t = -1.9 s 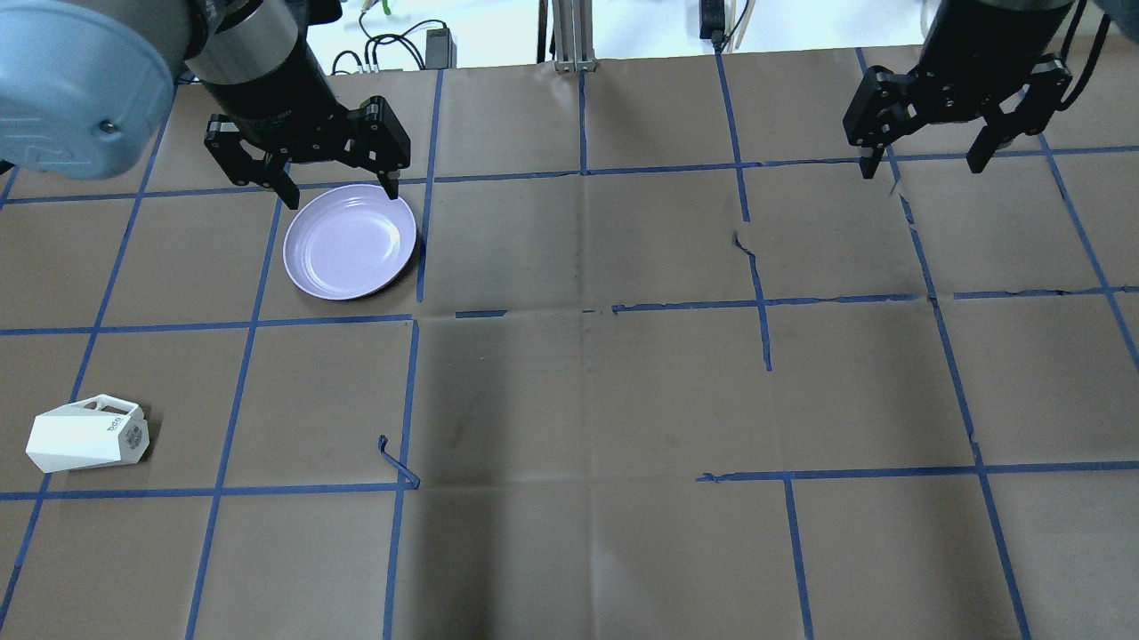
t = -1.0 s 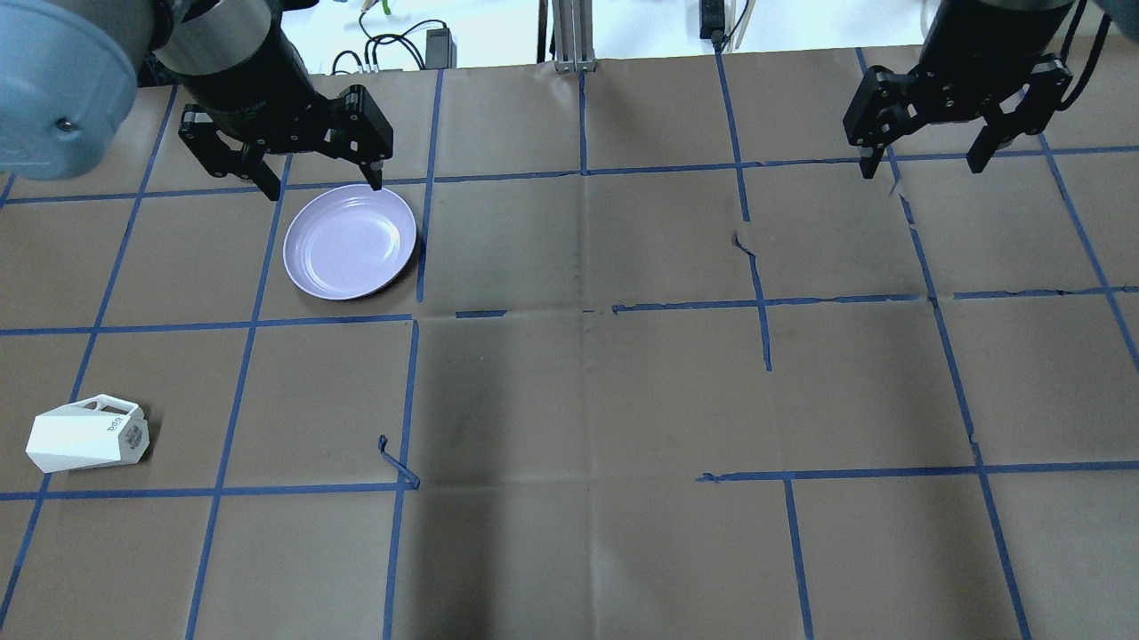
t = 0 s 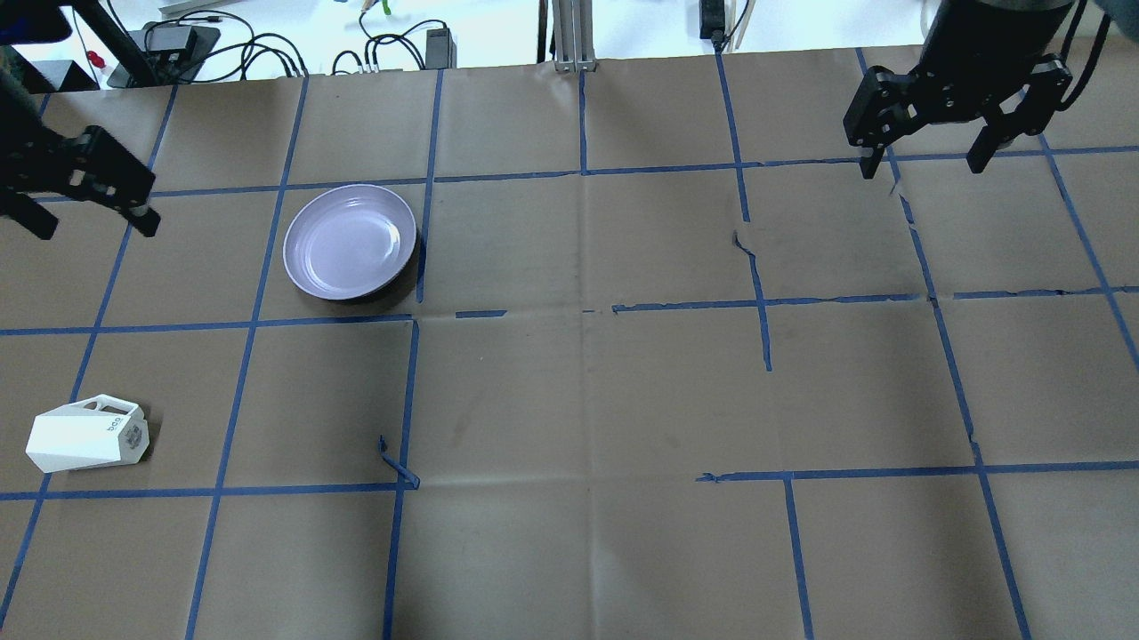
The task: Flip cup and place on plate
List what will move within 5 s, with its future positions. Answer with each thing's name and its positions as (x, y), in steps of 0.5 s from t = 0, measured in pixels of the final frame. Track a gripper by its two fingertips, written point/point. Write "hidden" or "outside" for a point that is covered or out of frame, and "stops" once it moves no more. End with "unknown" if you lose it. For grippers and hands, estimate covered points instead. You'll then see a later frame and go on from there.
robot's left gripper: outside/(66, 248) outside outside outside outside outside (22, 440)/outside (46, 445)/(17, 436) (57, 447)/(21, 437) (63, 440)/(27, 429) (62, 435)/(49, 431)

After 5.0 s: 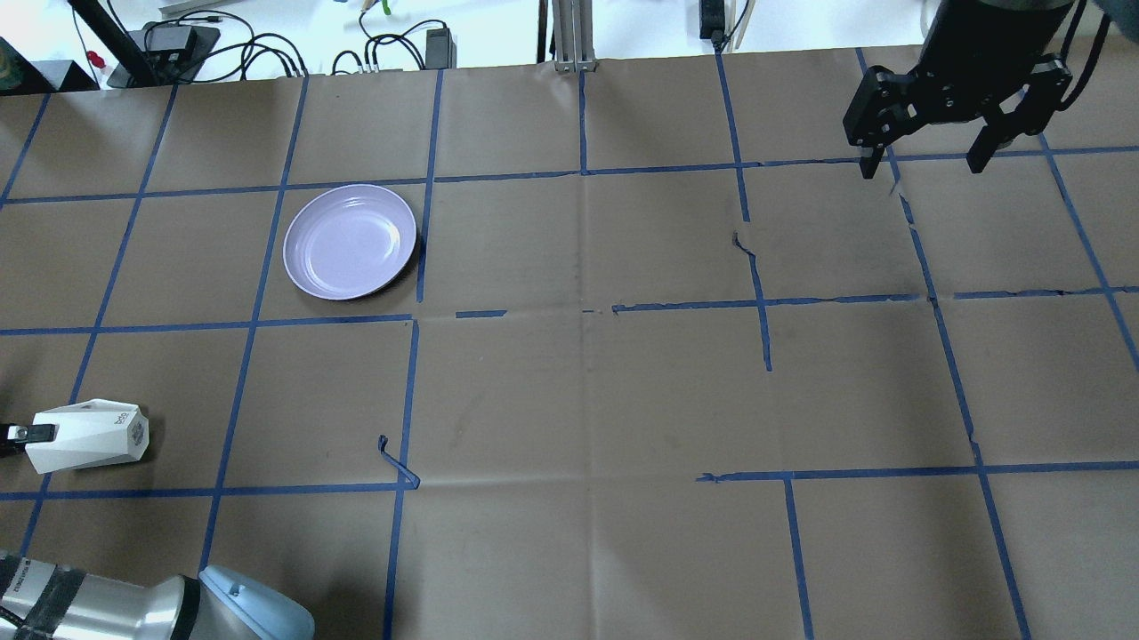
white faceted cup: (89, 436) (82, 425) (40, 384) (36, 315) (67, 260) (170, 186) (246, 153) (289, 168) (328, 203) (338, 218) (340, 224)
robot's left gripper: (61, 435)/(50, 431) (34, 417)/(33, 417) outside outside (66, 208)/(67, 206) (191, 152)/(194, 151) (270, 115)/(273, 115) (309, 142)/(312, 142) (349, 191)/(352, 191) (363, 215)/(365, 215) (341, 201)/(368, 204)

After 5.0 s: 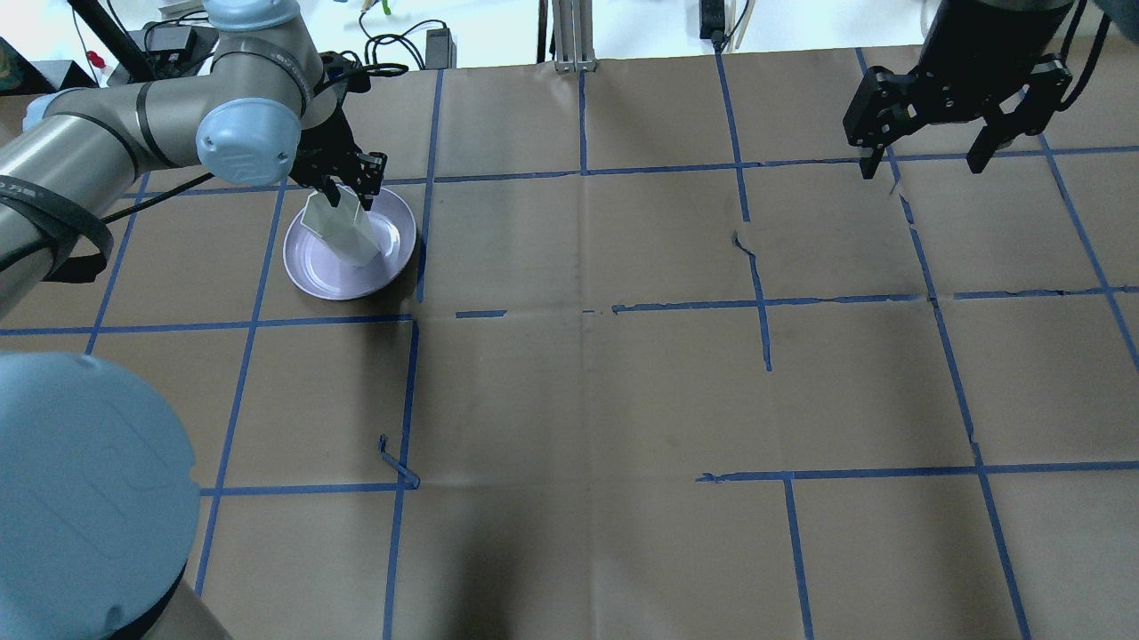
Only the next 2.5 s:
robot's left gripper: (339, 200)/(368, 203) (278, 181)/(351, 188) (293, 198)/(379, 199) (310, 217)/(400, 217) stops

